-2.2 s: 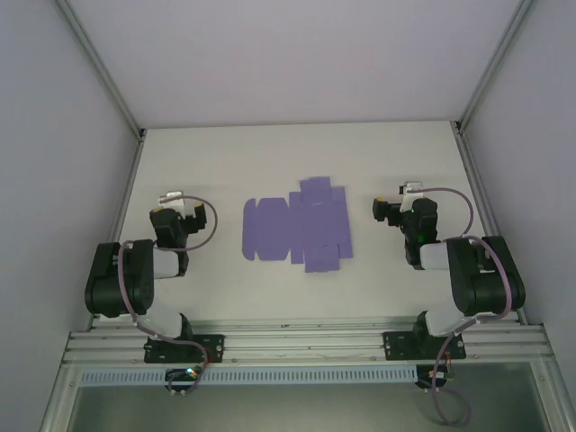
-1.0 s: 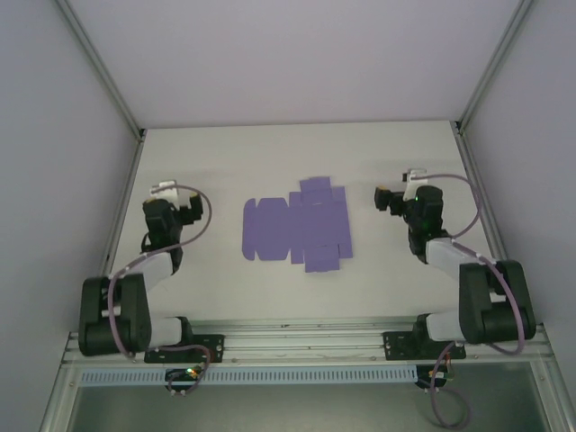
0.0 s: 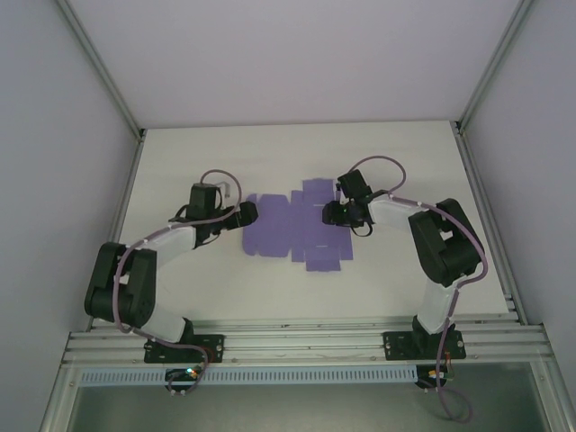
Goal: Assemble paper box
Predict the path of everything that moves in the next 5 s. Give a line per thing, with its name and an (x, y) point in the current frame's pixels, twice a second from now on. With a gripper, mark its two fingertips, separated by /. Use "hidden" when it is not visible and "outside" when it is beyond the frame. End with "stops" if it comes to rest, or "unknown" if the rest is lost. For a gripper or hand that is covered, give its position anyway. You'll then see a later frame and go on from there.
purple paper box blank: (298, 225) (297, 221) (296, 207) (294, 185) (292, 176) (288, 173) (289, 222) (290, 242) (286, 242) stops
robot's left gripper: (228, 215)/(254, 209) (250, 217)/(267, 212) (262, 199)/(262, 199) (253, 178)/(253, 178) (243, 175)/(243, 175) (237, 177)/(240, 178) (193, 219)/(222, 208) (240, 194)/(263, 187) (274, 184)/(289, 180) (283, 191)/(289, 189) (285, 191)/(291, 189)
robot's right gripper: (326, 216)/(339, 217) (326, 213)/(338, 215) (322, 209)/(342, 210) (350, 191)/(364, 194) (348, 197)/(351, 197) (345, 196)/(345, 196) (334, 224)/(334, 224) (331, 215)/(331, 215) (323, 205)/(323, 205) stops

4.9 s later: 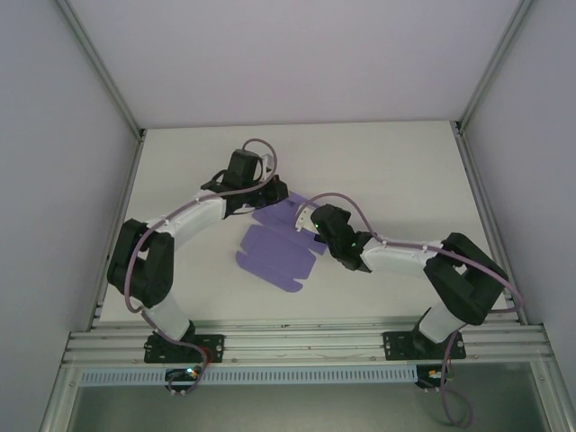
purple paper box blank: (283, 240) (284, 238) (283, 234) (280, 233) (281, 233) (285, 235) (288, 226) (292, 227) (296, 230) (301, 233) (301, 234)
robot's left gripper: (288, 190)/(288, 190) (245, 196)/(272, 191) (210, 225)/(236, 215) (233, 210)/(255, 205) (255, 208)/(267, 208) (268, 208)/(268, 208) (240, 206)/(264, 208) (203, 207)/(230, 199) (239, 199)/(256, 200) (256, 213)/(269, 216) (267, 213)/(278, 217)
robot's right gripper: (323, 209)/(323, 209) (324, 206)/(324, 206) (325, 205)/(325, 205) (322, 207)/(322, 207) (323, 211)/(323, 211) (326, 211)/(326, 211) (330, 199)/(330, 199) (318, 197)/(318, 197) (316, 195)/(316, 195) (316, 200)/(316, 200) (316, 201)/(316, 201)

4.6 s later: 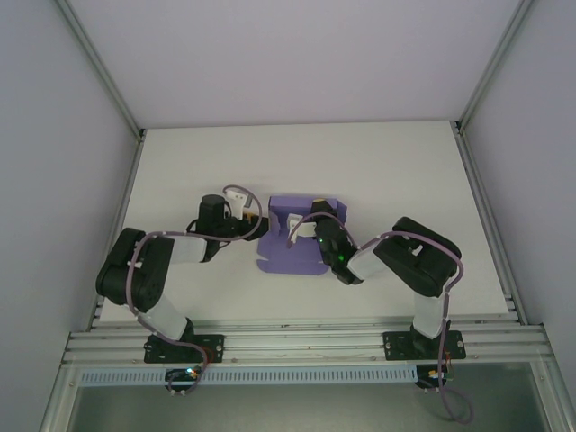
robot's left gripper: (257, 214)/(270, 218) (269, 211)/(279, 215) (275, 202)/(275, 202) (274, 200)/(275, 201) (285, 208)/(286, 208) (287, 209)/(288, 210) (281, 205)/(287, 208) (283, 203)/(284, 204) (282, 199)/(287, 201) (273, 204)/(287, 208) (279, 195)/(289, 199)
robot's right gripper: (316, 200)/(316, 200) (316, 201)/(316, 201) (316, 200)/(316, 200) (316, 219)/(325, 198) (309, 189)/(328, 171) (297, 206)/(310, 194) (294, 208)/(306, 199) (293, 207)/(305, 198) (295, 204)/(308, 198) stops

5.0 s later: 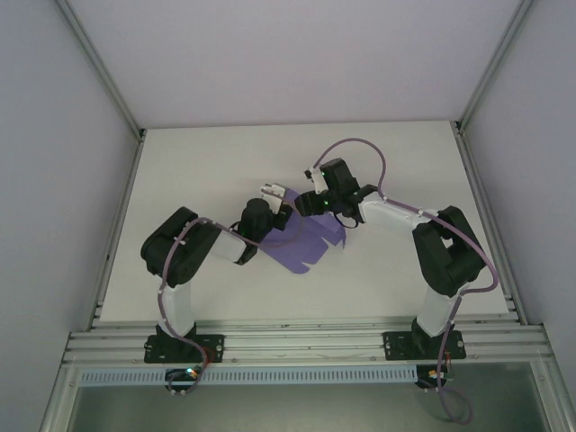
purple paper box blank: (301, 230) (297, 230) (294, 229) (291, 229) stops
robot's left gripper: (279, 194)/(289, 198) (288, 196)/(288, 196) (271, 192)/(271, 192) (268, 197)/(268, 197) (270, 198)/(271, 199) (267, 201)/(267, 201) stops
robot's right gripper: (296, 203)/(310, 198) (302, 199)/(321, 194) (330, 200)/(358, 192) (338, 204)/(367, 200) (325, 198)/(349, 192) (341, 194)/(368, 186) (323, 213)/(347, 205) (310, 204)/(336, 198) (336, 214)/(366, 208) (337, 225)/(364, 215) (331, 224)/(356, 213)

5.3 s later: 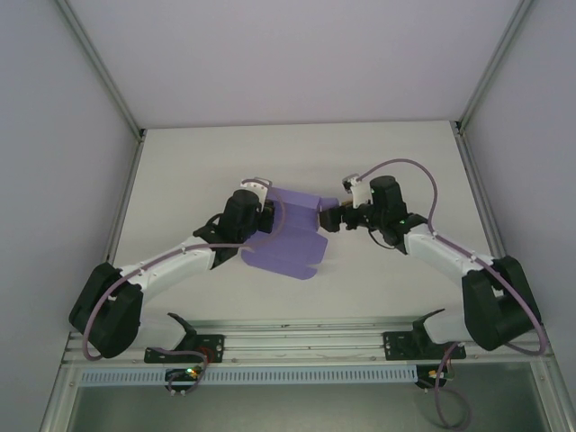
purple paper box blank: (290, 231) (288, 230) (285, 229) (284, 228) (275, 229) (278, 230) (280, 231) (288, 222) (295, 220) stops
robot's right gripper: (318, 213)/(340, 203) (311, 211)/(336, 199) (342, 214)/(369, 201) (332, 210)/(346, 202) (306, 218)/(315, 212) (312, 216)/(326, 208) (312, 221)/(323, 212) (305, 200)/(317, 196) (315, 190)/(316, 190) (318, 186)/(319, 186) (310, 198)/(332, 191)

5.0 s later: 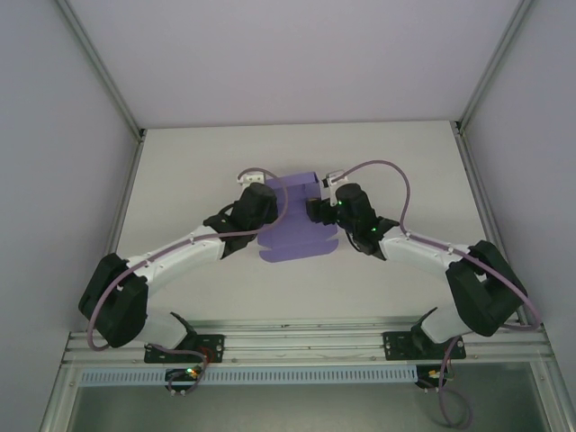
purple paper box blank: (296, 218) (295, 218) (299, 217) (303, 214) (308, 211) (306, 213) (292, 211) (292, 213) (296, 214) (299, 212) (306, 212)
robot's right gripper: (309, 199)/(332, 191) (311, 199)/(336, 187) (313, 188)/(316, 187) (320, 178)/(322, 178) (328, 177)/(335, 177) (326, 179)/(329, 179) (309, 197)/(335, 183) (310, 191)/(333, 178) (310, 183)/(315, 180) (312, 177)/(313, 177) (323, 176)/(324, 175)

